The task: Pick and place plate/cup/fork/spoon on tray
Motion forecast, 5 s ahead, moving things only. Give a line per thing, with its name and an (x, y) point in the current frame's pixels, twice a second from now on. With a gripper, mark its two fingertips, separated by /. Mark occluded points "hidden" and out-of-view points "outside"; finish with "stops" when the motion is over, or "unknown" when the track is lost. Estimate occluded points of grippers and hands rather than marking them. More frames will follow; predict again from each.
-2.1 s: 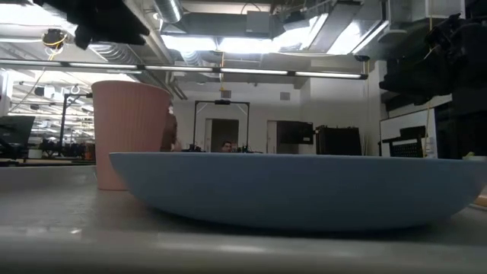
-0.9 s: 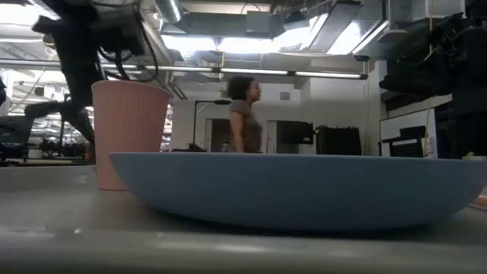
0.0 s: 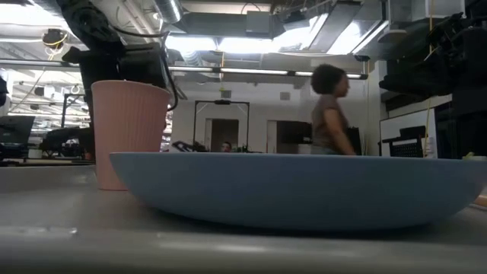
robot's left gripper: (109, 177)/(124, 176) (77, 172)/(93, 172) (75, 161)/(90, 162) (68, 171)/(84, 174) (73, 178)/(81, 179) (80, 173)/(81, 173) (79, 161)/(80, 161) (61, 173)/(61, 173) (75, 172)/(75, 172) (74, 170)/(74, 170) (80, 156)/(80, 156)

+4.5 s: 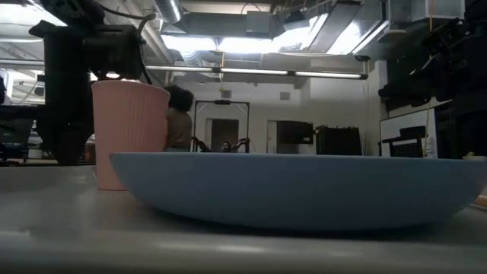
robot's left gripper: (74, 170)/(74, 170) (80, 156)/(80, 156) (65, 153)/(65, 153) (68, 174)/(68, 174) (104, 171)/(104, 171) (107, 172)/(107, 172) (130, 166)/(130, 166) (135, 163)/(135, 163) (138, 131)/(138, 131) (119, 160)/(119, 160) (127, 168)/(127, 168)
robot's right gripper: (379, 95)/(374, 99) (379, 95)/(374, 99) (369, 83)/(371, 88) (370, 86)/(371, 92) (371, 99)/(373, 104) stops

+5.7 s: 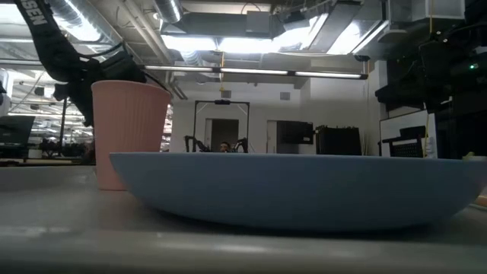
robot's left gripper: (150, 169)/(150, 169) (164, 143)/(164, 143) (161, 140)/(163, 134) (143, 152)/(149, 143) (137, 165)/(143, 158) (141, 167)/(148, 162) (148, 162)/(154, 155) (147, 163)/(153, 157) (151, 169)/(157, 164) (155, 176)/(161, 170) (158, 174)/(160, 171)

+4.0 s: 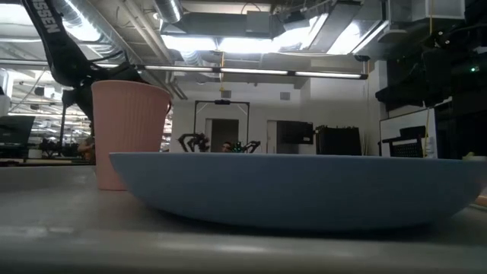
robot's left gripper: (151, 169)/(157, 164) (155, 176)/(161, 170) (158, 174)/(160, 171) (165, 162)/(165, 162) (148, 123)/(148, 123) (154, 68)/(154, 67) (131, 51)/(131, 51) outside outside outside outside

